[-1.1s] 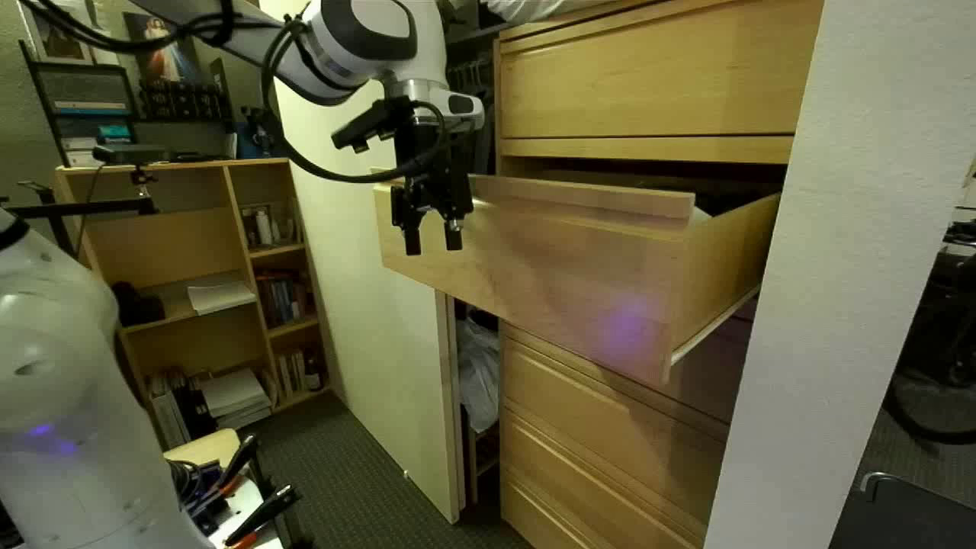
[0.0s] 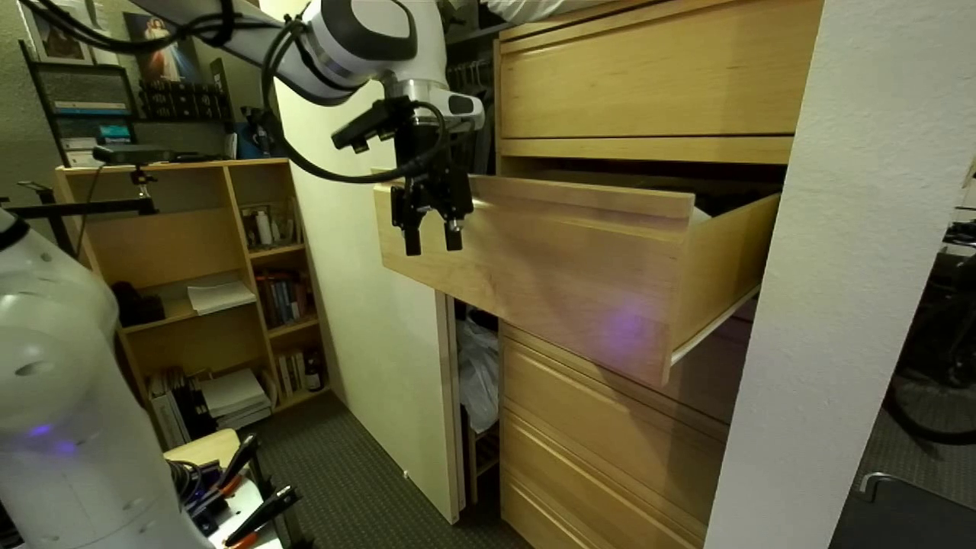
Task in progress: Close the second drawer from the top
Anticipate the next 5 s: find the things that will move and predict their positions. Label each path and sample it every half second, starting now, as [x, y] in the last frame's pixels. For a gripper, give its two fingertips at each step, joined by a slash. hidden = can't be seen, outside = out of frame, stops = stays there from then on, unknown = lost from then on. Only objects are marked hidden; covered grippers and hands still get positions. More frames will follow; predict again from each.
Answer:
light wooden drawer: [580, 256] [580, 256] [580, 256] [580, 256] [580, 256] [580, 256] [580, 256] [583, 254] [592, 249] [604, 242] [620, 233]
gripper: [453, 250]/[417, 255] [453, 250]/[417, 255] [453, 250]/[417, 255] [451, 246]/[414, 252] [444, 245]/[406, 255] [453, 229]/[416, 243] [455, 218]/[418, 234] [459, 216]/[421, 235] [474, 212]/[436, 236] [500, 208]/[463, 229] [539, 203]/[503, 221]

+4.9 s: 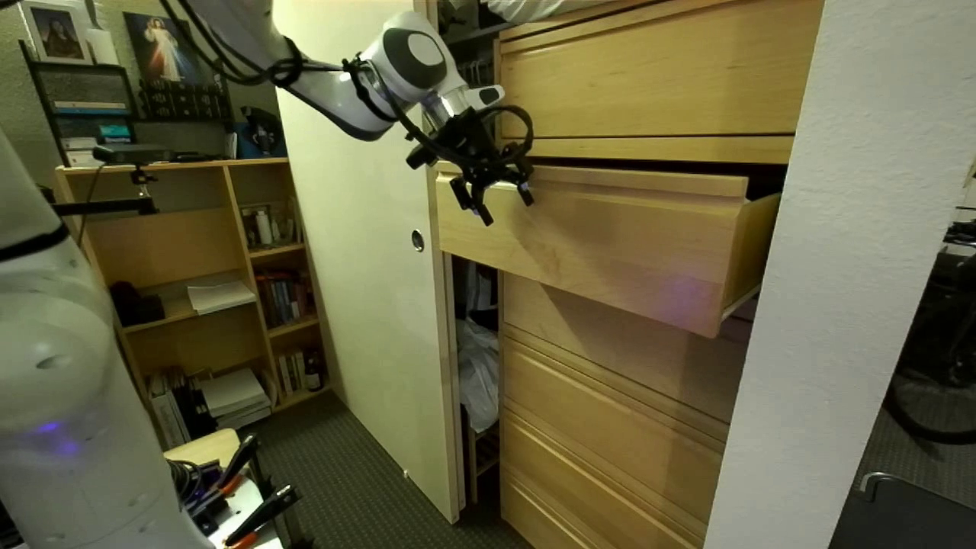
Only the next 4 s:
light wooden drawer: [616, 235] [629, 227] [639, 221] [647, 218] stops
gripper: [530, 205]/[493, 223] [559, 198]/[523, 215] [579, 195]/[544, 211] [592, 194]/[559, 210] [592, 194]/[559, 211] [586, 199]/[552, 214] [559, 195]/[522, 211] [514, 206]/[475, 222] [471, 228]/[431, 245]

